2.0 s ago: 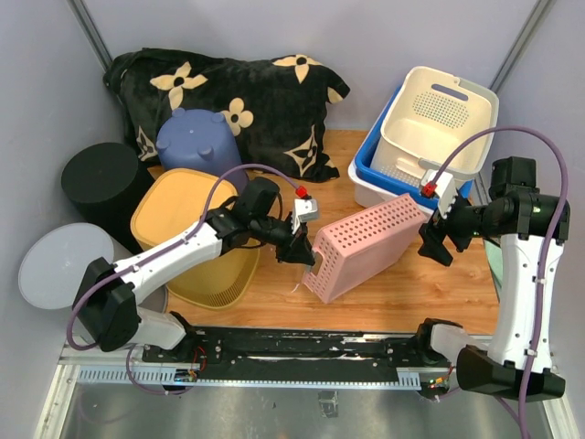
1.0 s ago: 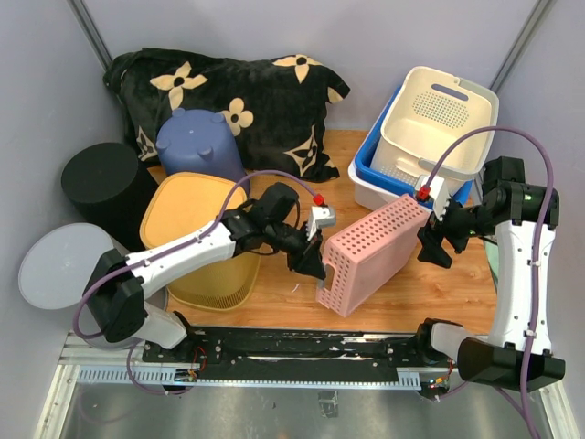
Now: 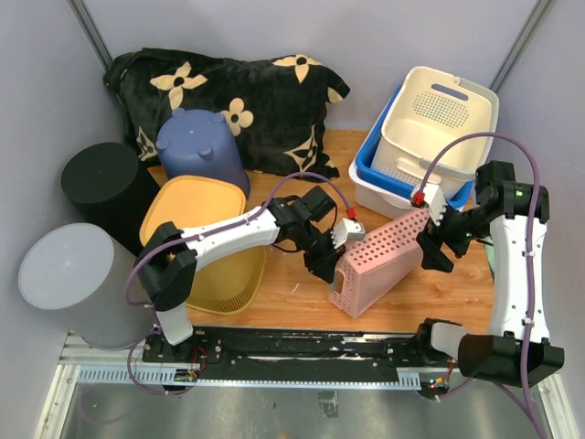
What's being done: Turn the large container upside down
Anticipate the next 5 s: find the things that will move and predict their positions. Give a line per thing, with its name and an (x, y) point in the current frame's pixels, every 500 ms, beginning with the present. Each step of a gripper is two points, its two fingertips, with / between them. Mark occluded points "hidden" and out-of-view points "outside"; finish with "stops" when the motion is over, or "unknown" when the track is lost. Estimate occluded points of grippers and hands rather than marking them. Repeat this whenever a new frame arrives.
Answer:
pink perforated basket: (382, 262) (466, 299) (468, 299) (473, 306) (474, 308) (472, 304) (461, 297) (445, 289) (429, 282) (416, 275) (416, 276)
robot's left gripper: (330, 280)/(331, 282) (296, 288)/(296, 288) (318, 215)/(334, 238) (309, 175)/(327, 203) (293, 182)/(313, 209) (284, 186)/(303, 213) (281, 185)/(301, 211) (256, 142)/(287, 169) (103, 122)/(156, 126) (106, 151)/(156, 157) (122, 156)/(168, 164)
robot's right gripper: (423, 266)/(434, 240) (414, 266)/(423, 241) (435, 256)/(458, 230) (482, 304)/(522, 306) (508, 319)/(543, 325) (512, 342)/(540, 352) (469, 317)/(490, 322) (455, 293)/(479, 280) (417, 275)/(433, 253) (447, 262)/(473, 244) (453, 290)/(470, 277)

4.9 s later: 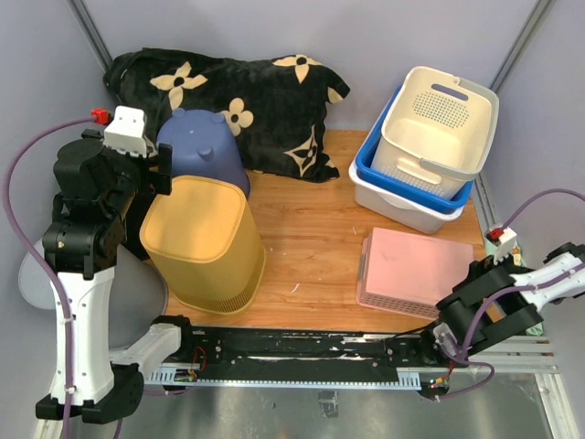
pink perforated basket: (415, 275) (418, 276) (420, 277) (422, 278) (405, 271) (375, 258) (345, 245) (321, 230) (302, 214) (296, 209) (293, 207)
robot's left gripper: (121, 154)/(167, 162) (119, 160)/(164, 166) (121, 159)/(165, 165) (123, 159)/(166, 164) (123, 160)/(166, 165) (119, 164)/(163, 168) (115, 171)/(159, 174) (115, 178)/(158, 181) (110, 182)/(154, 184) (113, 188)/(156, 189) (113, 188)/(156, 188)
robot's right gripper: (454, 288)/(474, 275) (458, 294)/(475, 283) (458, 307)/(477, 293) (465, 316)/(488, 305) (448, 314)/(463, 299) (413, 298)/(420, 277) (387, 286)/(392, 267) (374, 287)/(376, 262) (344, 251)/(345, 223) (339, 238)/(347, 210) (336, 219)/(353, 199)

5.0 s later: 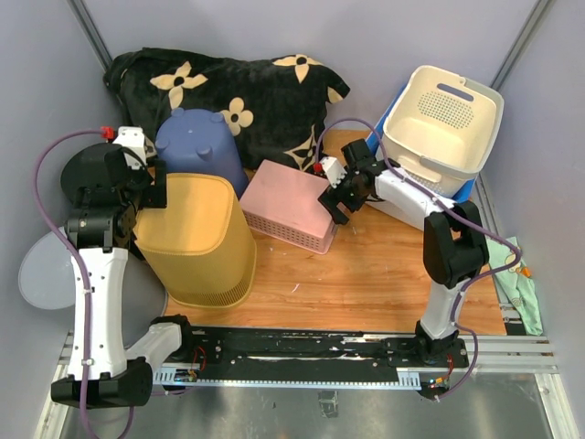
robot's left gripper: (114, 188)/(156, 189) (112, 187)/(154, 185) (97, 191)/(142, 185) (101, 201)/(144, 195) (102, 202)/(144, 195) (100, 200)/(142, 192) (97, 201)/(139, 192) (90, 203)/(132, 193) stops
robot's right gripper: (336, 220)/(353, 200) (349, 206)/(370, 184) (405, 210)/(436, 186) (406, 187)/(431, 157) (423, 164)/(445, 135) (424, 188)/(448, 162) (429, 170)/(459, 148) (420, 167)/(448, 147) (429, 156)/(449, 137) (439, 154)/(445, 145) (449, 147)/(456, 137)

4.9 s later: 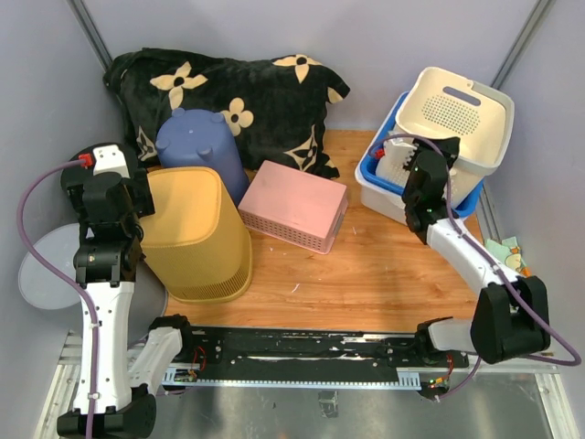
large cream laundry basket: (448, 136) (448, 112) (400, 142) (353, 142) (332, 200) (328, 249) (327, 260) (326, 263) (324, 262) (327, 268) (328, 280)
robot's left gripper: (91, 203)/(133, 194) (92, 203)/(134, 193) (93, 202)/(135, 192) (93, 200)/(135, 190) (94, 199)/(135, 189) (96, 196)/(137, 187) (94, 194)/(135, 184) (96, 196)/(137, 186) (91, 118)/(144, 126) (210, 96)/(250, 118) (303, 114)/(337, 151)
robot's right gripper: (450, 146)/(457, 137) (474, 113)/(488, 104) (438, 142)/(454, 133) (414, 140)/(419, 135) (401, 192)/(400, 189) (383, 243)/(381, 245) (373, 271)/(371, 274) (374, 251)/(369, 259) (369, 244)/(379, 245) (379, 240)/(398, 234) (385, 252)/(406, 246)

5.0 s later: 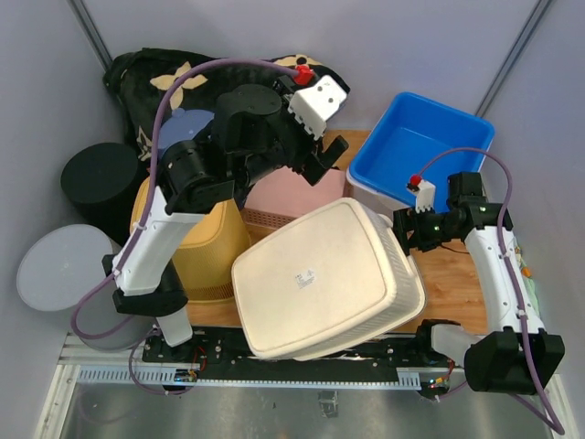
large cream laundry basket: (328, 280) (328, 281) (330, 282) (330, 289) (329, 289) (324, 279) (331, 283) (340, 291) stops
robot's left gripper: (302, 114)/(336, 151) (389, 188)/(407, 234) (398, 188)/(415, 226) (389, 190)/(411, 227) (387, 183)/(414, 219) (389, 185)/(417, 222) (403, 204)/(427, 242) (383, 215)/(399, 253) (241, 77)/(285, 97) (155, 109)/(197, 116) (118, 162)/(162, 164)
robot's right gripper: (385, 252)/(406, 246) (385, 253)/(406, 246) (385, 255)/(408, 246) (385, 257)/(405, 246) (383, 245)/(395, 232) (380, 229)/(390, 216) (409, 255)/(424, 226) (428, 278)/(440, 243) (429, 209)/(457, 179) (399, 195)/(425, 171) (399, 198)/(425, 175)

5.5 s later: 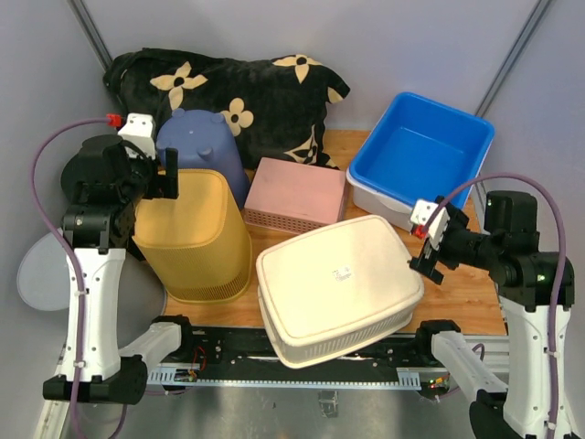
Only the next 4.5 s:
large cream laundry basket: (338, 290) (336, 290) (332, 292) (325, 285) stops
yellow bin: (191, 236) (191, 236) (191, 236) (191, 236) (189, 233) (179, 223) (181, 226) (184, 229) stops
robot's left gripper: (132, 171)/(174, 175) (143, 183)/(183, 190) (189, 195)/(218, 217) (209, 197)/(235, 217) (186, 192)/(220, 206) (139, 174)/(180, 175) (146, 177)/(186, 179) (165, 189)/(202, 196) (175, 189)/(209, 199) (170, 183)/(204, 198)
robot's right gripper: (408, 259)/(424, 221) (431, 304)/(437, 268) (410, 313)/(411, 280) (395, 299)/(402, 268) (411, 294)/(420, 259) (412, 267)/(422, 228) (400, 223)/(418, 192) (399, 197)/(420, 169) (395, 211)/(411, 184) (396, 226)/(409, 200)

